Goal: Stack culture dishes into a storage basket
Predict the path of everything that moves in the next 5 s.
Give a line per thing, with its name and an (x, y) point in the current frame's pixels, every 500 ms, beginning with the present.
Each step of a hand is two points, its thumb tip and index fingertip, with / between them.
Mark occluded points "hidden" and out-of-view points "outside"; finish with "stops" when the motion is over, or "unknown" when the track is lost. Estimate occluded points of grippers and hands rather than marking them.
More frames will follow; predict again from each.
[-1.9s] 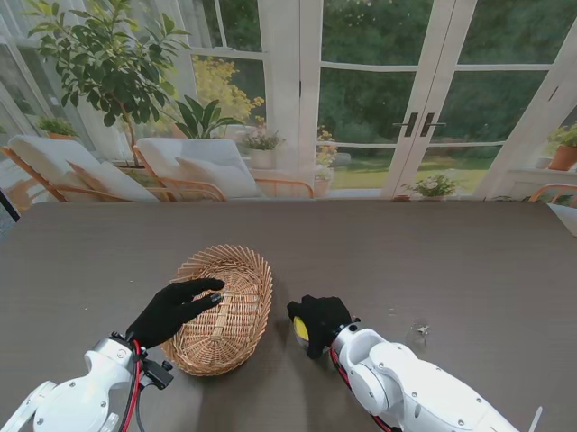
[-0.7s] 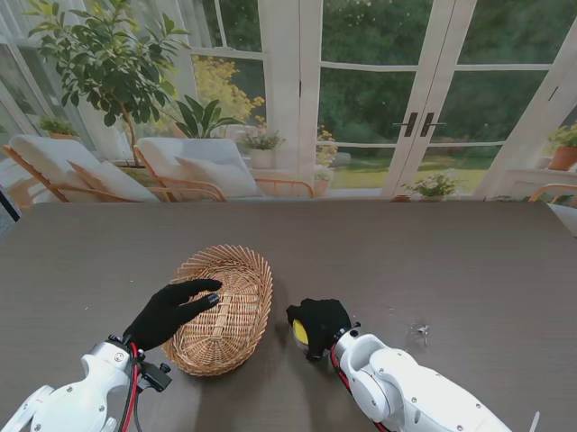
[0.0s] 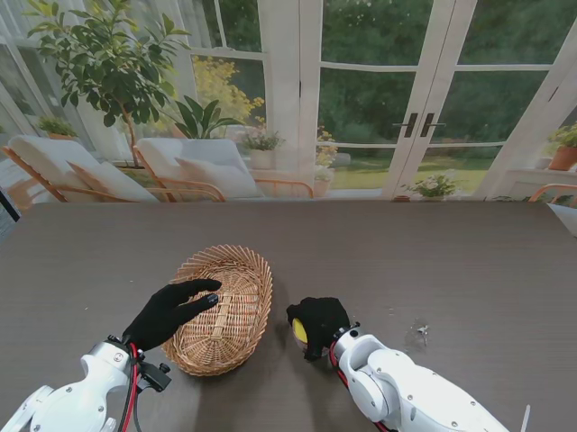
yellow-topped stack of culture dishes: (313, 331) (313, 334) (312, 337) (310, 337) (311, 336) (311, 329) (308, 314) (289, 313) (258, 313) (232, 314) (219, 315)
left black-gloved robot hand: (215, 298)/(220, 284) (214, 298)/(218, 284) (214, 299)/(217, 285) (213, 299)/(216, 285) (214, 299)/(217, 285) (215, 295)/(219, 282) (210, 292)/(212, 278) (202, 293)/(204, 279) (197, 300)/(197, 284) (186, 304)/(184, 289) (181, 304)/(177, 290)
right black-gloved robot hand: (309, 358)/(289, 315) (309, 362)/(289, 318) (308, 364)/(289, 320) (305, 364)/(287, 320) (305, 364)/(287, 319) (305, 356)/(287, 311) (300, 341)/(285, 294) (281, 341)/(266, 292) (250, 344)/(234, 292) (222, 342)/(208, 292) (209, 341)/(196, 291)

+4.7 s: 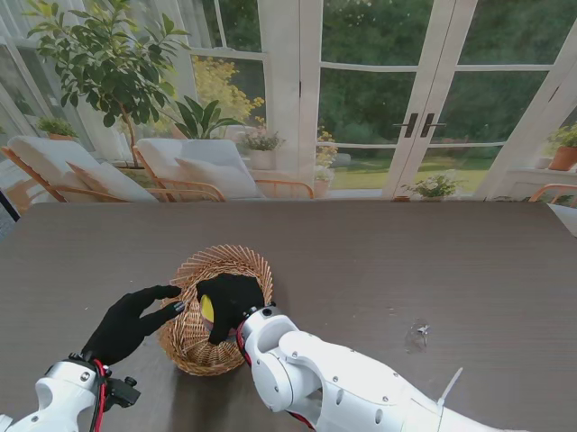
yellow-topped stack of culture dishes: (223, 314) (217, 316) (212, 317) (212, 317) (210, 319) (209, 319) (208, 321) (208, 322) (211, 322) stops
right black-gloved robot hand: (213, 342)/(199, 292) (207, 340)/(193, 291) (203, 339)/(188, 291) (204, 339)/(188, 293) (202, 340)/(186, 294) (204, 342)/(185, 296) (205, 345)/(182, 298) (206, 347)/(183, 300) (205, 347)/(183, 298) (199, 345)/(181, 293) (198, 328)/(188, 277)

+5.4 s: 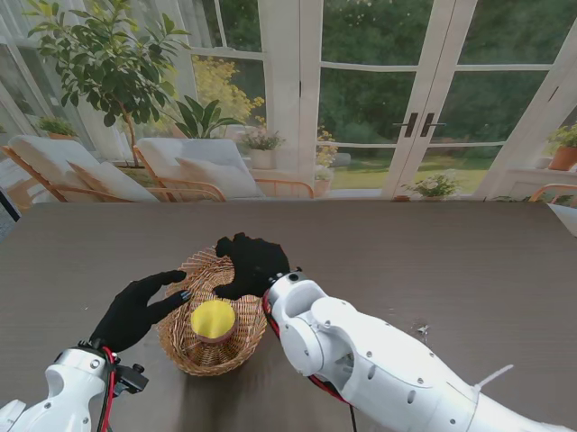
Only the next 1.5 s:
left black-gloved robot hand: (188, 294)/(185, 274) (198, 289)/(193, 266) (208, 286)/(201, 258) (215, 283)/(207, 256)
right black-gloved robot hand: (215, 291)/(218, 251) (276, 267)/(278, 237) (317, 260)/(322, 238) (342, 264)/(343, 244)

